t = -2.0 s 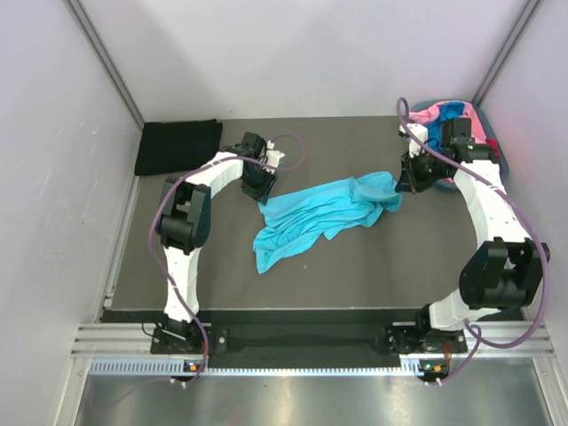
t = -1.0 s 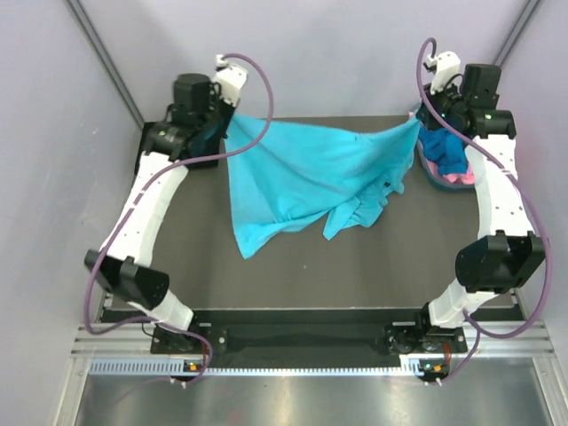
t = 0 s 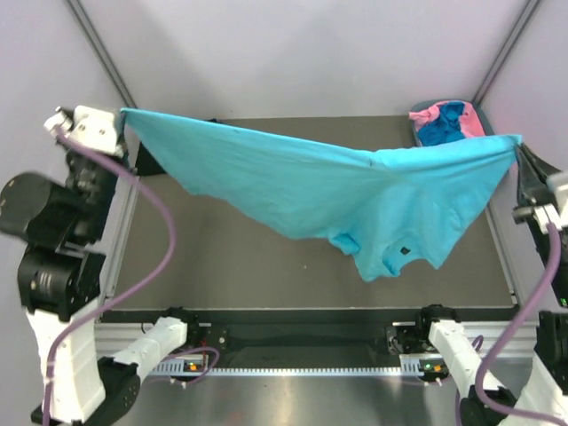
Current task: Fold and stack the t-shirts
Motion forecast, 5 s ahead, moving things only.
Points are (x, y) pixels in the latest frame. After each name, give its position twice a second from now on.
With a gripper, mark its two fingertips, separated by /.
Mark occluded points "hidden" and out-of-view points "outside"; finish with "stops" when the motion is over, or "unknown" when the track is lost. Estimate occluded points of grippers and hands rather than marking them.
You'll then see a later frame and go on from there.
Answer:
turquoise t-shirt: (340, 185) (329, 219) (320, 237) (320, 219) (321, 204) (319, 203) (317, 202) (317, 205) (317, 210) (317, 215) (319, 217)
robot's left gripper: (125, 109)/(125, 109) (145, 90)/(145, 90) (229, 157)/(229, 157) (241, 137)/(241, 137) (240, 113)/(240, 113) (244, 136)/(244, 136) (232, 122)/(232, 122) (232, 127)/(232, 127) (227, 148)/(227, 148) (224, 163)/(225, 163) (219, 147)/(225, 151)
robot's right gripper: (522, 139)/(522, 139) (533, 106)/(533, 106) (423, 135)/(423, 135) (405, 126)/(405, 126) (397, 110)/(397, 110) (396, 135)/(396, 135) (399, 146)/(399, 146) (404, 161)/(404, 161) (403, 182)/(403, 182) (393, 209)/(395, 207) (379, 212)/(382, 209)

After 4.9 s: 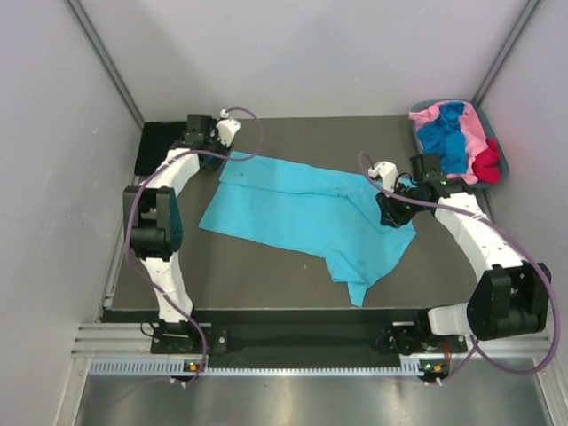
turquoise t-shirt: (319, 217) (319, 217) (319, 217) (319, 217) (318, 217) (318, 217) (319, 217) (319, 217) (321, 211) (324, 202) (325, 201)
robot's left gripper: (214, 159)/(221, 164) (232, 159)/(236, 161) (234, 163)/(238, 165) (234, 162)/(238, 164) (233, 166)/(237, 168) (232, 163)/(235, 166) (230, 158)/(235, 161) (234, 160)/(238, 162) (232, 162)/(237, 165) (232, 146)/(238, 150) (228, 134)/(236, 139)
robot's right gripper: (382, 222)/(385, 219) (372, 197)/(376, 193) (369, 197)/(374, 193) (370, 201)/(374, 197) (368, 201)/(368, 201) (353, 205)/(353, 205) (357, 211)/(358, 209) (392, 190)/(394, 189) (404, 182)/(407, 181) (404, 165)/(407, 164) (412, 174)/(417, 170)

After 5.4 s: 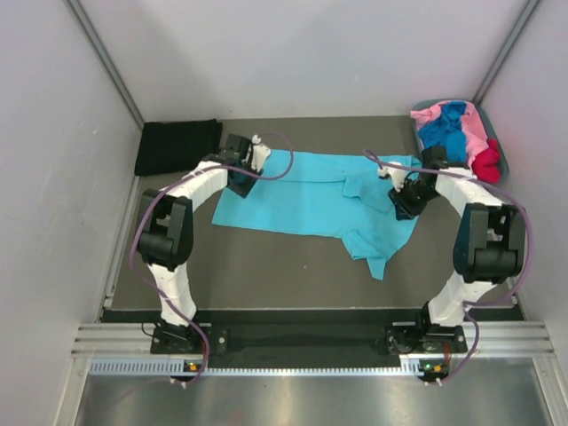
robot's right gripper: (398, 218)/(400, 215) (385, 212)/(388, 209) (382, 213)/(384, 210) (389, 208)/(389, 208) (386, 218)/(387, 216) (386, 212)/(387, 209) (386, 214)/(387, 213) (388, 212)/(388, 212) (391, 211)/(391, 211) (393, 218)/(395, 215) (385, 251)/(387, 248)

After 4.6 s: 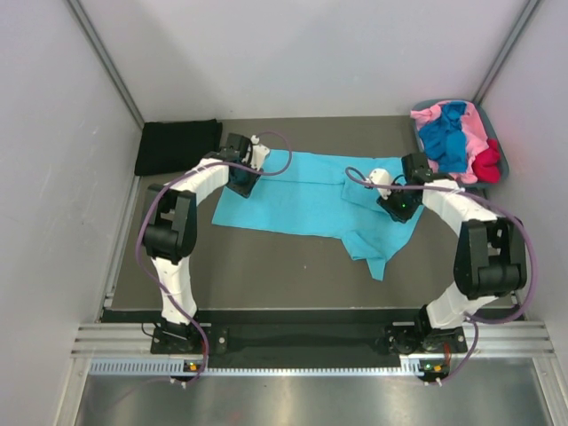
robot's left gripper: (242, 191)/(249, 195) (239, 191)/(246, 196) (237, 195)/(244, 199) (247, 196)/(254, 200) (247, 196)/(253, 200) (246, 195)/(252, 200) (243, 195)/(250, 200) (212, 208)/(222, 211) (214, 217)/(223, 219) (213, 221)/(219, 222) (218, 216)/(218, 216)
robot's right gripper: (394, 219)/(397, 215) (386, 272)/(388, 269) (384, 284)/(385, 279) (383, 265)/(386, 261) (382, 257)/(384, 252) (377, 258)/(380, 252) (375, 251)/(376, 251) (369, 246)/(369, 246) (368, 244)/(368, 244) (368, 245)/(368, 245) (374, 237)/(374, 237)

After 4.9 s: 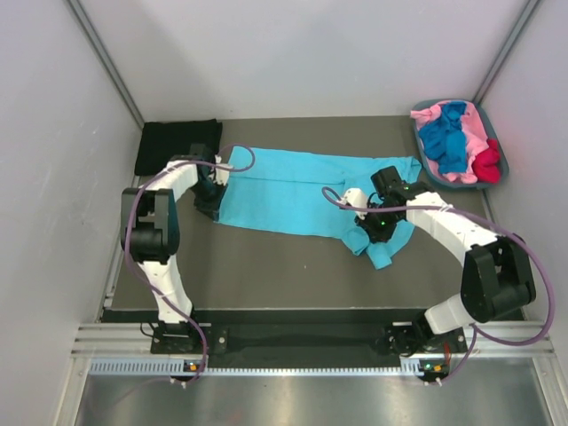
turquoise t-shirt: (324, 199) (324, 193) (326, 186) (326, 183) (325, 182) (325, 182) (325, 182) (325, 182) (325, 184) (322, 191) (313, 196)
robot's left gripper: (218, 220)/(218, 220) (223, 197)/(223, 197) (225, 177)/(225, 177) (226, 173)/(226, 173) (226, 172)/(226, 172) (228, 172)/(228, 172) (219, 165)/(226, 167) (226, 186)/(233, 187) (227, 194)/(227, 194) (223, 218)/(223, 218) (203, 242)/(206, 243)
robot's right gripper: (373, 240)/(373, 240) (379, 213)/(379, 213) (384, 195)/(384, 195) (383, 179)/(383, 179) (381, 172)/(381, 172) (382, 173)/(382, 173) (381, 165)/(386, 159) (386, 178)/(391, 173) (380, 183)/(385, 179) (402, 194)/(408, 190) (391, 206)/(399, 200)

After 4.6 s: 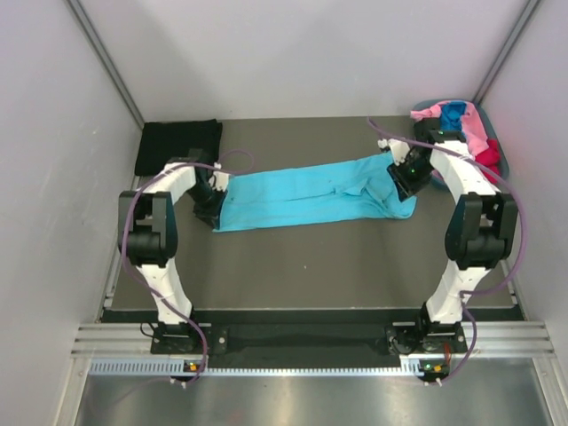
turquoise t-shirt: (319, 193) (311, 198) (304, 202) stops
robot's left gripper: (218, 228)/(218, 228) (199, 236)/(205, 238) (219, 211)/(222, 212) (225, 228)/(227, 228) (225, 230)/(227, 230) (226, 230)/(228, 230) (227, 230)/(230, 231) (230, 230)/(232, 231) (231, 230)/(233, 231) (228, 236)/(230, 237) (223, 242)/(225, 243)
robot's right gripper: (402, 200)/(407, 196) (388, 206)/(396, 200) (380, 190)/(387, 186) (379, 187)/(385, 184) (377, 191)/(382, 189) (376, 195)/(378, 194) (377, 189)/(378, 189) (377, 168)/(378, 167) (374, 159)/(380, 152) (349, 185)/(353, 178) (332, 191)/(336, 185)

